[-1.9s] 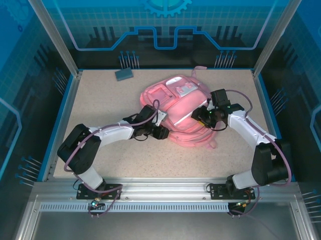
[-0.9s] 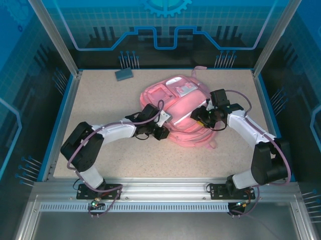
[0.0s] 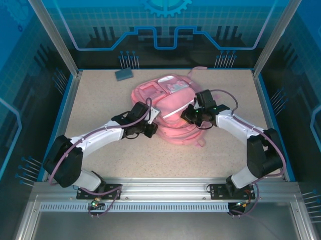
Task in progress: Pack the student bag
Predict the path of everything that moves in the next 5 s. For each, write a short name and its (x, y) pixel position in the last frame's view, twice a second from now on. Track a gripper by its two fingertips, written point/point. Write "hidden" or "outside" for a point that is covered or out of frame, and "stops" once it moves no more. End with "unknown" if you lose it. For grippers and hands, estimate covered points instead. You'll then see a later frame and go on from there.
pink backpack: (170, 109) (168, 108) (164, 107) (162, 106) (161, 108) (161, 110) (169, 113) (176, 115) (180, 116) (177, 117) (176, 118)
robot's left gripper: (155, 128)/(155, 128) (156, 127)/(156, 127) (161, 132)/(161, 132) (168, 132)/(168, 132) (159, 135)/(159, 135) (157, 136)/(157, 136) (160, 134)/(160, 134) (156, 130)/(156, 130) (157, 136)/(157, 136) (165, 142)/(166, 143) (155, 125)/(165, 126)
robot's right gripper: (182, 117)/(182, 118) (180, 115)/(180, 116) (174, 112)/(174, 113) (173, 111)/(178, 116) (183, 89)/(194, 92) (175, 92)/(179, 93) (193, 102)/(193, 102) (198, 111)/(198, 111) (193, 113)/(194, 113) (194, 112)/(194, 112) (191, 106)/(201, 111)

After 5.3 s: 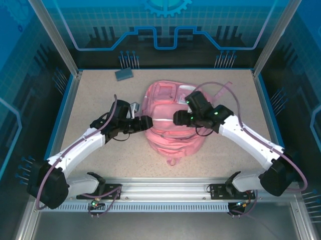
pink backpack: (176, 118) (176, 118) (176, 118) (177, 118) (178, 116) (180, 115) (182, 114) (183, 114) (183, 114) (183, 115) (179, 113)
robot's left gripper: (142, 127)/(152, 124) (144, 131)/(153, 125) (147, 134)/(152, 130) (149, 134)/(151, 134) (155, 123)/(155, 123) (158, 122)/(158, 122) (160, 123)/(160, 123) (161, 123)/(161, 123) (161, 123)/(161, 123) (158, 125)/(158, 125) (152, 121)/(152, 121)
robot's right gripper: (177, 119)/(188, 120) (160, 132)/(170, 133) (162, 134)/(171, 136) (164, 133)/(173, 136) (167, 132)/(177, 135) (168, 129)/(178, 133) (174, 129)/(180, 133) (177, 131)/(179, 133) (178, 132)/(179, 133) (189, 133)/(189, 133) (202, 127)/(202, 128)

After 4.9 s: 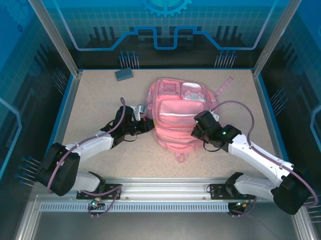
pink backpack: (181, 114) (170, 111) (160, 108) (154, 106) stops
robot's left gripper: (155, 124)/(155, 124) (136, 117)/(140, 116) (135, 123)/(144, 118) (142, 124)/(146, 120) (143, 124)/(143, 123) (142, 125)/(143, 124) (133, 127)/(140, 122) (134, 128)/(140, 123) (136, 127)/(142, 123) stops
robot's right gripper: (199, 130)/(199, 130) (194, 119)/(194, 119) (168, 117)/(168, 117) (158, 121)/(158, 121) (173, 114)/(173, 114) (179, 105)/(186, 104) (161, 111)/(172, 108) (157, 114)/(165, 110) (154, 118)/(163, 112) (158, 125)/(162, 121) (155, 121)/(161, 117)

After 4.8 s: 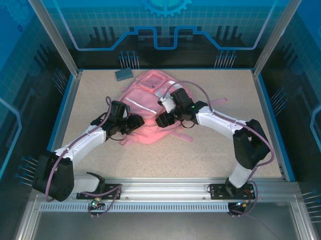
pink backpack: (153, 106) (158, 106) (162, 105) (166, 105) (171, 106) (176, 106) (181, 105) (183, 104) (183, 104) (183, 105) (181, 107)
robot's left gripper: (137, 127)/(143, 123) (137, 127)/(143, 123) (137, 117)/(144, 114) (167, 98)/(169, 98) (172, 102)/(173, 101) (162, 100)/(169, 98) (157, 111)/(166, 116) (162, 106)/(169, 115) (169, 102)/(173, 112) (174, 110)/(175, 110) (173, 105)/(177, 109)
robot's right gripper: (157, 122)/(164, 117) (156, 119)/(157, 118) (174, 112)/(175, 112) (178, 115)/(178, 115) (173, 122)/(174, 121) (177, 121)/(177, 121) (188, 116)/(188, 116) (189, 114)/(190, 114) (190, 115)/(190, 115) (189, 117)/(189, 117) (183, 122)/(186, 122)

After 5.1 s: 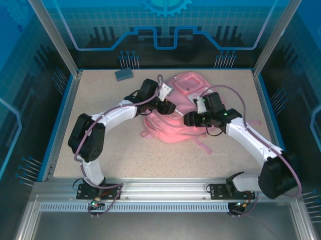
pink backpack: (181, 107) (181, 107) (181, 107) (182, 107) (182, 107) (182, 106) (183, 107) (187, 112) (189, 114) (190, 115) (192, 116)
robot's left gripper: (168, 103)/(175, 108) (166, 114)/(177, 115) (179, 125)/(187, 125) (181, 123)/(186, 123) (183, 122)/(185, 122) (181, 124)/(181, 124) (174, 121)/(174, 121) (195, 129)/(195, 129) (187, 130)/(188, 130) (167, 122)/(167, 122) (177, 128)/(177, 128)
robot's right gripper: (185, 120)/(192, 120) (196, 109)/(206, 115) (194, 110)/(202, 117) (192, 110)/(198, 115) (187, 110)/(192, 115) (189, 114)/(189, 114) (191, 110)/(196, 114) (199, 120)/(205, 126) (201, 123)/(202, 123) (204, 117)/(208, 119) (204, 118)/(211, 124)

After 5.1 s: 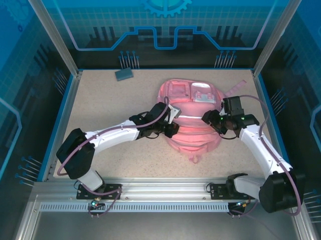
pink backpack: (192, 116) (192, 116) (191, 116) (183, 112) (176, 110) stops
robot's left gripper: (177, 129)/(178, 129) (174, 128)/(174, 128) (170, 125)/(170, 125) (139, 100)/(155, 101) (124, 77)/(135, 72) (121, 78)/(131, 73) (122, 84)/(131, 79) (115, 85)/(124, 78) (115, 79)/(120, 73) (118, 78)/(120, 76) (119, 82)/(119, 82)
robot's right gripper: (204, 119)/(211, 125) (208, 120)/(215, 125) (211, 121)/(211, 122) (202, 117)/(203, 118) (191, 113)/(194, 115) (188, 110)/(196, 116) stops

